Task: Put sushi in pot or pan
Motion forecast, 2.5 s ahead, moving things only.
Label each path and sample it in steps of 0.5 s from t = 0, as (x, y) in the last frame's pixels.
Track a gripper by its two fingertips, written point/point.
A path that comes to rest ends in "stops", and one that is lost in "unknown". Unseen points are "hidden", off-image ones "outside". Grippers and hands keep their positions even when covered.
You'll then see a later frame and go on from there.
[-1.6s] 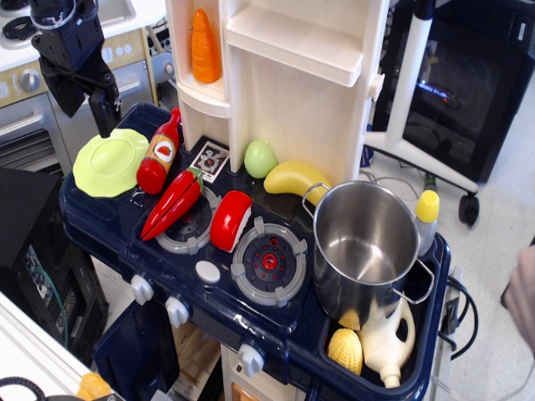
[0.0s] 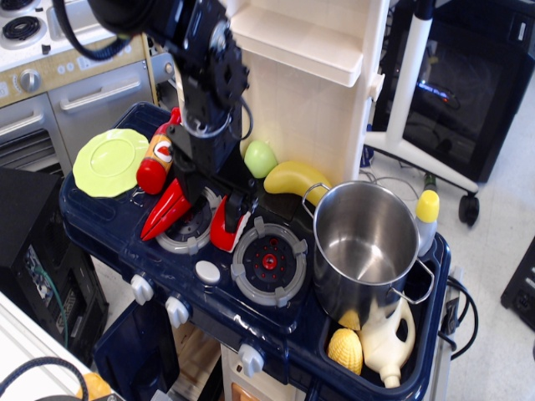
red and white sushi: (232, 221) (237, 207) (273, 208) (309, 209) (345, 210) (356, 251)
black robot gripper: (191, 203)/(232, 231) (206, 230)/(238, 251) (243, 229)/(279, 251) (280, 229)/(320, 251) (318, 229)/(361, 251) (330, 240)/(382, 266)

